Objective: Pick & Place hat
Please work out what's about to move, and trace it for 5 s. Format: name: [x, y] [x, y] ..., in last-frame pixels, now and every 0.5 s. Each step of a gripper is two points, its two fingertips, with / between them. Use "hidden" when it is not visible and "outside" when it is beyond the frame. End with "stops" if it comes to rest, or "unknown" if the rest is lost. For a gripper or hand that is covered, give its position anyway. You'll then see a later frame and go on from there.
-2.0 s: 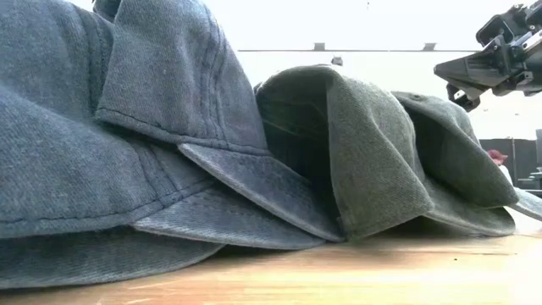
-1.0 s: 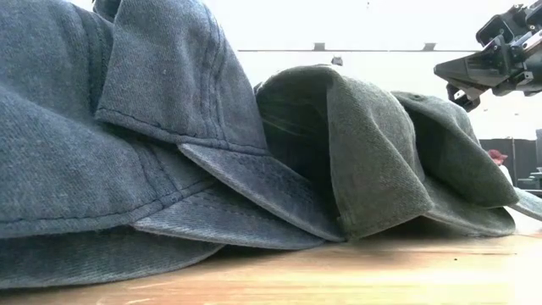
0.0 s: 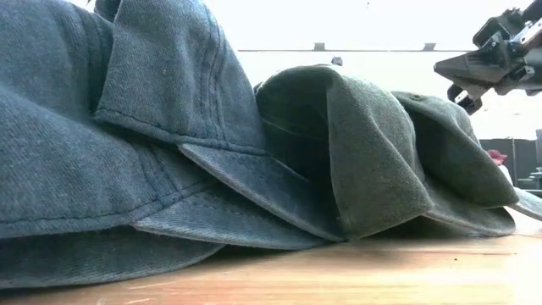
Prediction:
robot's left gripper: [136, 64]/[136, 64] [139, 57]/[139, 57] [139, 42]/[139, 42] [136, 25]/[136, 25] [136, 13]/[136, 13] outside outside stops
robot's right gripper: [435, 67]/[435, 67] [427, 71]/[427, 71] [407, 51]/[407, 51] [395, 3]/[395, 3] [407, 14]/[407, 14] [471, 62]/[480, 80] [481, 112]/[502, 139] [477, 155]/[497, 185] [474, 166]/[493, 200] [477, 176]/[486, 191] [454, 134]/[455, 135]

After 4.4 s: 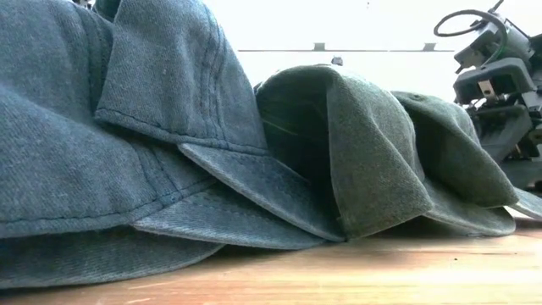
olive green baseball cap: [453, 154] [453, 158] [449, 148] [395, 68] [349, 5] [340, 15] [352, 47] [381, 78] stops
olive green baseball cap: [364, 157] [359, 162] stops
robot's right gripper: [476, 173]/[488, 195] [464, 156]/[464, 157] [452, 89]/[452, 89] outside outside outside [384, 3]/[384, 4] [396, 33]/[396, 33] [397, 37]/[397, 37] stops

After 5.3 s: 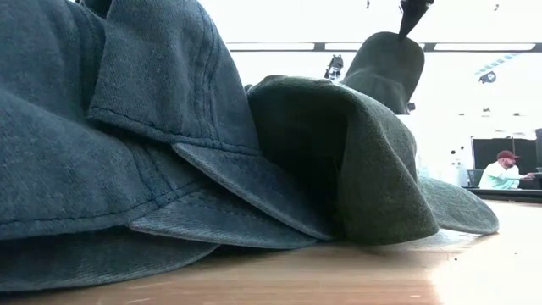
olive green baseball cap: [383, 82] [388, 96] [394, 109] [401, 127] [396, 142] [391, 156] [384, 163] stops
robot's right gripper: [399, 41]/[399, 41] [405, 53]/[404, 53] [408, 62]/[408, 62] [419, 83]/[419, 83] [405, 100]/[405, 100] [399, 122]/[398, 122] [391, 119]/[390, 120] [388, 105]/[388, 104] [369, 29]/[372, 42] [407, 13]/[414, 32] [408, 38]/[422, 73]

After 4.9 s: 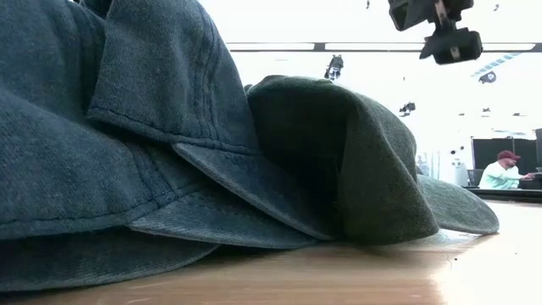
olive green baseball cap: [357, 164] [357, 164] [357, 164] [357, 164] [373, 166] [374, 115] [374, 61] [375, 34] [375, 44] [376, 55] [373, 74]
robot's right gripper: [409, 29]/[421, 57] [421, 104]/[445, 150] [417, 154]/[442, 201] [410, 167]/[430, 210] [423, 139]/[425, 146] [438, 51]/[439, 52] outside outside outside [418, 12]/[418, 12] [399, 51]/[399, 51]

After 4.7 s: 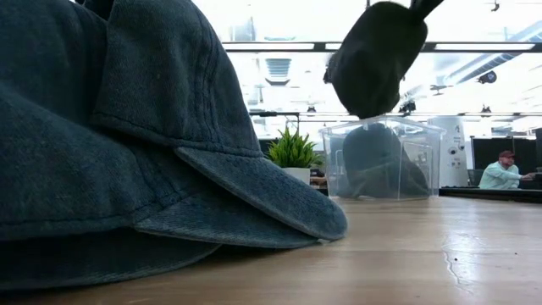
olive green baseball cap: [376, 59] [370, 84] [365, 108] [359, 128] [370, 100] [378, 88] [378, 105] [376, 127] [375, 150] stops
robot's left gripper: outside outside outside [143, 0]/outside [144, 3]/outside [144, 3]/outside [144, 3]/outside [144, 5]/[144, 2] [145, 6]/[144, 2] [145, 6]/[144, 2] [147, 12]/[146, 8]
robot's right gripper: [410, 29]/[410, 29] [395, 62]/[395, 62] [390, 82]/[390, 82] [384, 102]/[384, 102] [399, 68]/[399, 68] [417, 52]/[417, 52] [399, 75]/[399, 75] [402, 104]/[402, 104] [402, 129]/[402, 129] [399, 113]/[396, 114] [390, 72]/[391, 74]

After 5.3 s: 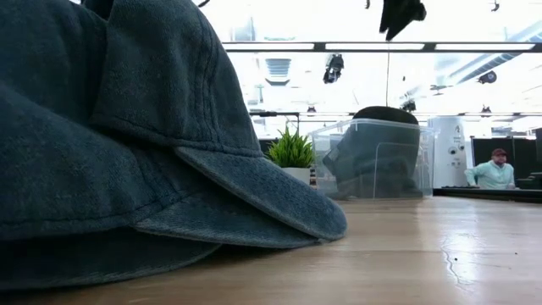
blue denim baseball cap: [201, 114] [201, 114] [201, 114] [201, 114] [210, 114] [218, 95] [223, 62] [235, 19] [249, 2] [199, 18] [190, 67]
robot's left gripper: [141, 5]/outside outside outside [58, 5]/outside [90, 41]/[142, 27] [154, 49]/[179, 35] outside outside outside outside [191, 7]/[191, 7]
robot's right gripper: [382, 35]/[387, 41] [399, 19]/[405, 30] [402, 20]/[406, 32] [402, 15]/[403, 28] [402, 13]/[404, 26] [402, 14]/[404, 26] [405, 11]/[406, 23] [404, 1]/[407, 17] outside outside/[380, 2] outside/[378, 1]

